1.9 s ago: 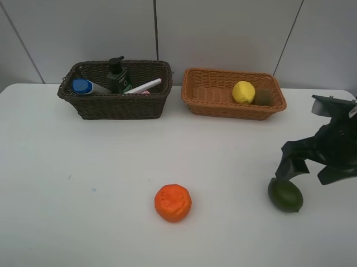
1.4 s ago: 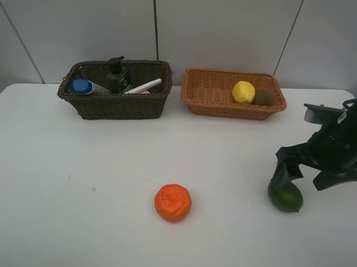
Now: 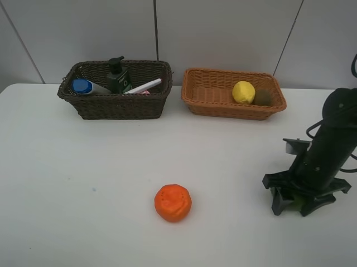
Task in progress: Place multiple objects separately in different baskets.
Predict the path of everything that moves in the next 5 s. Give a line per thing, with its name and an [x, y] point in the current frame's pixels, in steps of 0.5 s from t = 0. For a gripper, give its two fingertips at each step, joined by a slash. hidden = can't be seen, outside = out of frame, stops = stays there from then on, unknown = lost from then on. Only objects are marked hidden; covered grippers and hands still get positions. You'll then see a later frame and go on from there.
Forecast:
dark green avocado: [289, 196] [271, 148] [253, 101] [237, 76] [226, 79] [214, 82] [207, 85] [207, 85] hidden hidden hidden
orange fruit: [173, 203] [173, 203] [173, 203] [173, 203] [173, 203] [173, 203] [173, 203] [173, 203] [173, 203] [175, 200] [178, 195]
black robot gripper: [277, 214]/[304, 215] [259, 164]/[283, 165] [241, 115]/[262, 115] [227, 91]/[250, 90] [220, 100]/[248, 97] [213, 109]/[247, 104] [198, 142]/[235, 130] [173, 198]/[210, 176] [163, 209]/[199, 188] [162, 212]/[196, 191] [165, 209]/[199, 188]

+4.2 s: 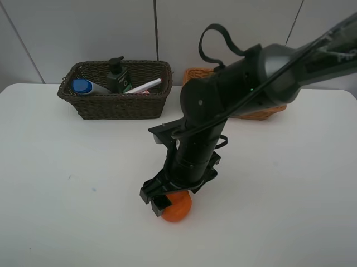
orange fruit: [173, 203] [176, 198] [180, 193] [188, 177] [216, 119] [230, 87] [227, 91] [223, 95] [220, 97] stops
black robot gripper: [160, 213]/[195, 192] [163, 211]/[197, 189] [166, 208]/[199, 187] [175, 193]/[206, 173] [204, 124]/[231, 117] [236, 88]/[262, 88] [272, 93]/[298, 94] [309, 98]/[335, 99] [330, 101]/[356, 102] outside outside

